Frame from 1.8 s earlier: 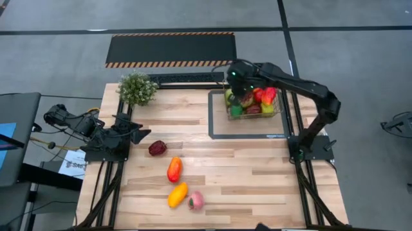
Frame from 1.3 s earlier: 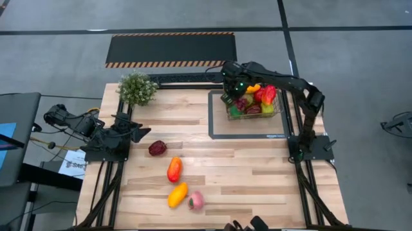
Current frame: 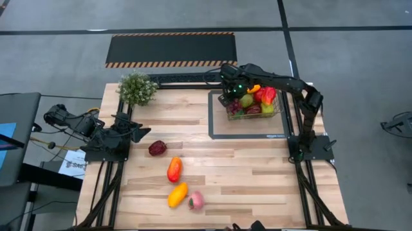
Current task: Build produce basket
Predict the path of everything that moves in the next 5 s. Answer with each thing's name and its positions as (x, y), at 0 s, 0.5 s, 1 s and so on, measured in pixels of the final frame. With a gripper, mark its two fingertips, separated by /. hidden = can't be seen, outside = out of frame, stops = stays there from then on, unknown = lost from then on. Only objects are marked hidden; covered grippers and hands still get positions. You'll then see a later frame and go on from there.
dark red fruit: (158, 148) (158, 148) (158, 148) (161, 149) hidden (167, 153) (166, 155) (171, 156) (187, 159) (206, 162) (211, 161)
red-orange mango: (174, 169) (174, 169) (174, 169) (174, 169) (176, 170) (183, 175) stops
robot's left gripper: (143, 125)/(151, 129) (143, 127)/(151, 131) (145, 140)/(153, 148) (152, 145)/(158, 158) (165, 150)/(171, 163) (180, 142)/(186, 153) (148, 137)/(156, 150) (152, 148)/(158, 154) (174, 154)/(178, 157) (196, 154)/(199, 158) (183, 135)/(189, 145)
robot's right gripper: (228, 102)/(236, 97) (223, 100)/(230, 95) (215, 131)/(219, 123) (215, 143)/(219, 133) (215, 143)/(219, 134) (216, 145)/(220, 136) (216, 148)/(220, 138) (216, 149)/(220, 139) (216, 149)/(220, 139) (214, 155)/(217, 145) (211, 165)/(215, 150)

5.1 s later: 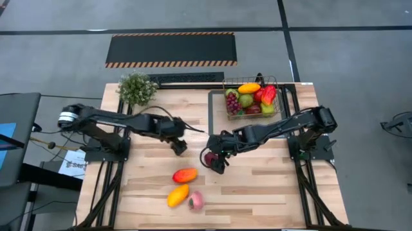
dark red fruit: (212, 160) (210, 161) (209, 162) (210, 160) (225, 137) (239, 115) (248, 101) stops
robot's left gripper: (179, 133)/(186, 144) (170, 130)/(176, 139) (165, 122)/(170, 129) (165, 123)/(170, 129) (165, 122)/(170, 128) (164, 119)/(170, 124) (164, 118)/(170, 122) (164, 117)/(170, 122) (163, 117)/(170, 121) (164, 117)/(170, 123) (158, 136)/(163, 143)
robot's right gripper: (209, 164)/(213, 150) (208, 163)/(215, 149) (206, 169)/(213, 156) (208, 167)/(214, 157) (212, 135)/(220, 126) (235, 98)/(246, 94) (244, 105)/(252, 96) (250, 108)/(255, 98) (251, 112)/(255, 101) (252, 114)/(256, 100) (231, 119)/(236, 106)

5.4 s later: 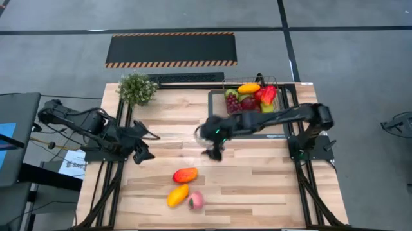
red-orange mango: (185, 175) (184, 175) (184, 176) (184, 175) (187, 159) (205, 121) (229, 83) (239, 85) stops
robot's left gripper: (149, 148)/(155, 157) (150, 152)/(156, 163) (150, 150)/(156, 161) (150, 149)/(156, 160) (150, 148)/(157, 159) (151, 146)/(158, 157) (153, 137)/(161, 148) (153, 126)/(163, 134) (153, 123)/(163, 131) (153, 126)/(163, 135) (154, 135)/(161, 145)
robot's right gripper: (203, 152)/(203, 134) (184, 175)/(182, 158) (187, 184)/(185, 168) (189, 177)/(189, 166) (191, 170)/(191, 160) (207, 123)/(208, 113) (233, 89)/(236, 80) (243, 92)/(245, 84) (240, 91)/(241, 82) (245, 91)/(247, 78) (223, 121)/(225, 109)

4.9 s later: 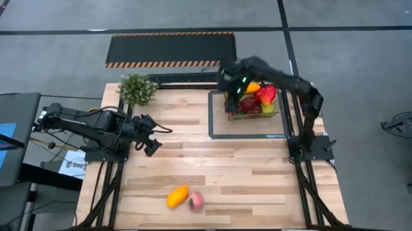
pink peach: (196, 201) (196, 201) hidden hidden hidden hidden hidden (256, 99) (257, 95) (258, 91) (257, 91)
robot's right gripper: (227, 109)/(230, 98) (200, 160)/(201, 142) (194, 196)/(197, 178) (190, 204)/(193, 188) (196, 205)/(200, 189) (200, 202)/(203, 190) (213, 171)/(214, 158) (233, 114)/(239, 103) (250, 87)/(259, 81) (247, 91)/(258, 82) (230, 96)/(240, 87)

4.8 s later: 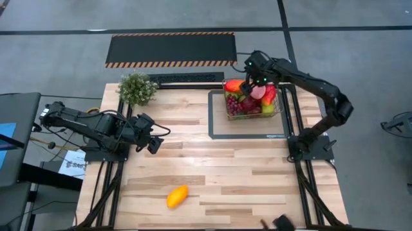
yellow mango: (177, 196) (177, 196) (177, 196) (178, 195) (180, 191) (186, 167) (207, 123) (235, 91) (244, 93) (244, 94) (245, 96)
robot's left gripper: (153, 131)/(163, 140) (152, 133)/(161, 143) (148, 131)/(157, 142) (144, 130)/(153, 141) (144, 129)/(153, 140) (145, 128)/(153, 140) (145, 127)/(154, 138) (145, 124)/(156, 134) (145, 122)/(157, 130) stops
robot's right gripper: (245, 88)/(257, 79) (208, 134)/(213, 119) (186, 180)/(181, 162) (175, 205)/(167, 189) (180, 200)/(175, 185) (183, 188)/(180, 178) (203, 131)/(203, 120) (231, 101)/(235, 93) (241, 97)/(242, 88) (242, 102)/(242, 92) (243, 100)/(244, 85)

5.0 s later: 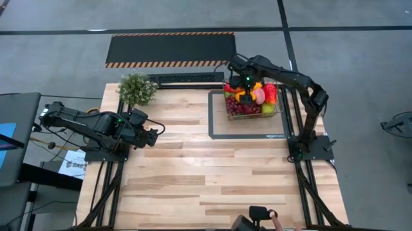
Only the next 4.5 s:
robot's left gripper: (145, 122)/(157, 130) (149, 115)/(160, 123) (151, 92)/(161, 103) (149, 102)/(156, 110) (154, 110)/(160, 117) (143, 108)/(149, 115) (152, 116)/(158, 122) (154, 119)/(159, 126) stops
robot's right gripper: (243, 100)/(244, 85) (250, 86)/(254, 70) (264, 97)/(270, 83) (273, 110)/(273, 98) (255, 124)/(256, 110) (265, 124)/(266, 110) (257, 126)/(259, 115) stops

